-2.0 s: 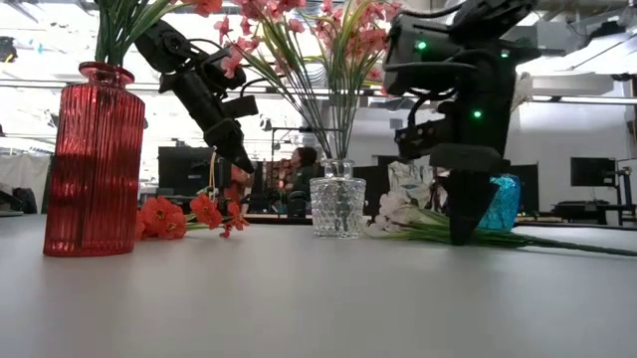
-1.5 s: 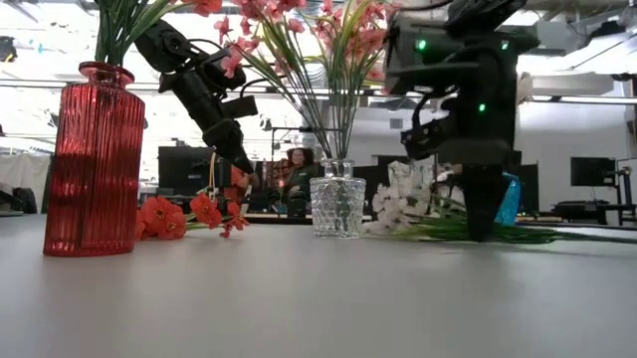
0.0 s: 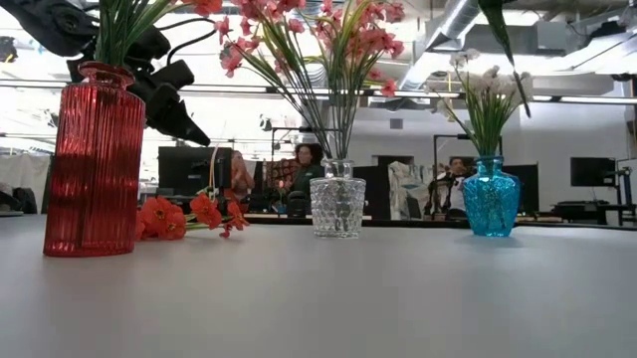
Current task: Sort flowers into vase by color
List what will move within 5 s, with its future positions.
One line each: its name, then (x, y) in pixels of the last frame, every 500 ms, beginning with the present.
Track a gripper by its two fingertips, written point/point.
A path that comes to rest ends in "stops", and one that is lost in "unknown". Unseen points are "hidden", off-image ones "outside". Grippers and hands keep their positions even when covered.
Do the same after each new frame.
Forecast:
white flower bunch: (497, 20) (485, 24) (440, 30) (426, 14) (461, 20) (480, 33) (476, 48) (469, 63) (470, 76) (475, 90) (481, 102)
robot's right gripper: outside (484, 6)/(486, 7) (419, 38)/(421, 38) outside (456, 1)/(457, 2) (477, 29)/(478, 29) (473, 49)/(475, 49) (464, 61)/(465, 61) (462, 72)/(464, 71) (469, 86)/(472, 86) (467, 98)/(479, 98)

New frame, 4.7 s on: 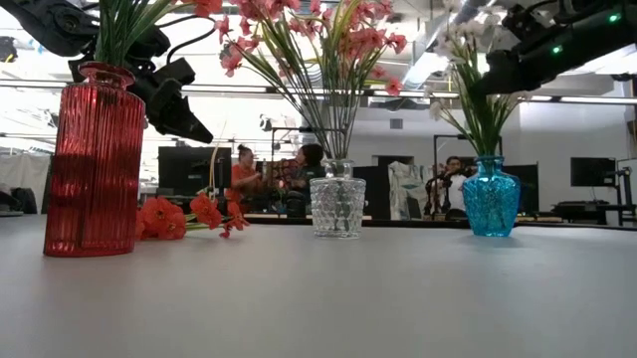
white flower bunch: (478, 97) (483, 105) (487, 112) stops
robot's left gripper: (209, 139)/(210, 137) (209, 139)/(210, 137) (210, 138)/(211, 136) (210, 138)/(211, 136) (210, 138)/(210, 135) (209, 141)/(206, 138) (210, 141)/(206, 137) (210, 139)/(205, 135) (197, 150)/(191, 146) (196, 150)/(190, 147) (186, 158)/(178, 155)
robot's right gripper: (469, 91)/(474, 90) (476, 109)/(492, 109) (494, 122)/(504, 124) (522, 118)/(534, 125) (532, 107)/(540, 124) (532, 83)/(530, 95) (520, 55)/(519, 57) (511, 79)/(510, 80) (515, 92)/(515, 93) (506, 89)/(506, 90) (501, 93)/(500, 94)

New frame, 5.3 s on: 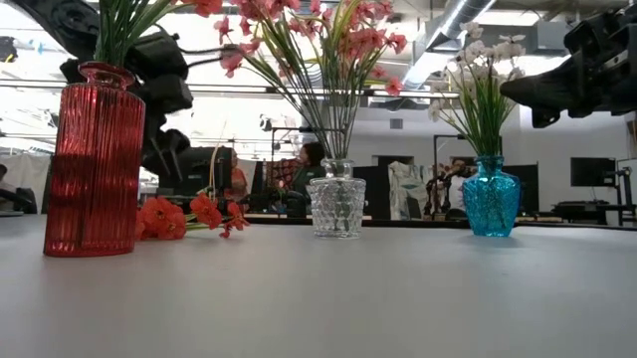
red flower bunch: (171, 220) (171, 220) (171, 220) (172, 220) (173, 220) (174, 211) (181, 170) (188, 130) (186, 88) (179, 50) (168, 28)
robot's left gripper: (177, 179)/(168, 176) (152, 206)/(142, 204) (168, 190)/(160, 185) (156, 198)/(134, 197) (153, 227)/(127, 230) (148, 230)/(136, 232) (141, 216)/(140, 216) (172, 149)/(172, 149) (168, 113)/(168, 113) (179, 70)/(179, 70) (186, 24)/(186, 24)

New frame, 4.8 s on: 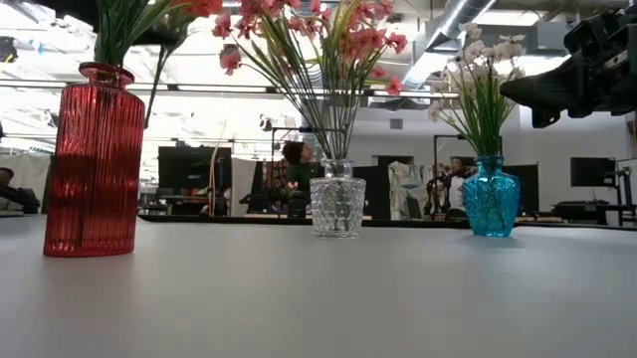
red flower bunch: (173, 32) (161, 23) (149, 15) (129, 14) (124, 14) (124, 12) (120, 10) (113, 12) (110, 13) (108, 15) (94, 15)
red ribbed glass vase: (96, 162) (96, 162) (96, 162) (96, 162) (95, 162) (95, 161) (93, 160) (91, 159) (91, 159) (94, 161) (67, 158)
robot's left gripper: (178, 43)/(178, 43) (182, 19)/(182, 19) outside outside outside outside outside outside outside outside outside

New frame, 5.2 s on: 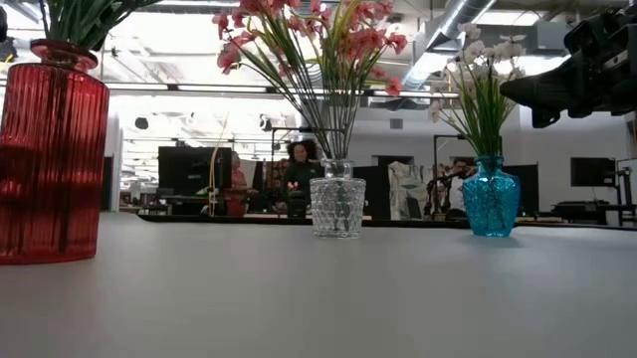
red flower bunch: (88, 14) (85, 14) (83, 14) (82, 14) (80, 13) (78, 12) (78, 12) (77, 12) (76, 12) hidden (68, 12)
robot's right gripper: (501, 95)/(499, 96) (501, 95)/(499, 97) (501, 95)/(499, 96) (508, 38)/(506, 41) (495, 9)/(481, 37) outside/(411, 28) outside/(330, 40) (183, 15)/(208, 59) outside/(104, 47) (18, 36)/(85, 77) (39, 58)/(83, 83)

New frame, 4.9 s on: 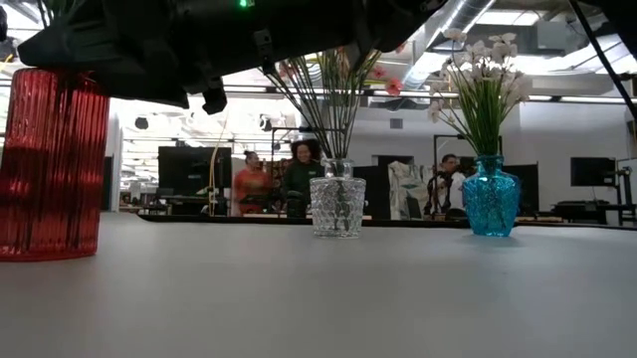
red flower bunch: (68, 12) (68, 12) (67, 13) (66, 14) (66, 16) (65, 18) (64, 21) (64, 24) (64, 31) (65, 43) (68, 58)
robot's left gripper: outside outside outside outside (110, 24)/(92, 11) (118, 42)/(97, 26) (109, 10)/outside (96, 0)/outside (76, 5)/outside (65, 15)/outside (76, 52)/(41, 32)
robot's right gripper: (35, 56)/(85, 84) (40, 57)/(81, 80) (42, 55)/(80, 77) (49, 59)/(85, 80) (49, 58)/(86, 80) (48, 57)/(87, 80) (45, 55)/(86, 79) (46, 55)/(86, 79) (46, 56)/(87, 80) stops

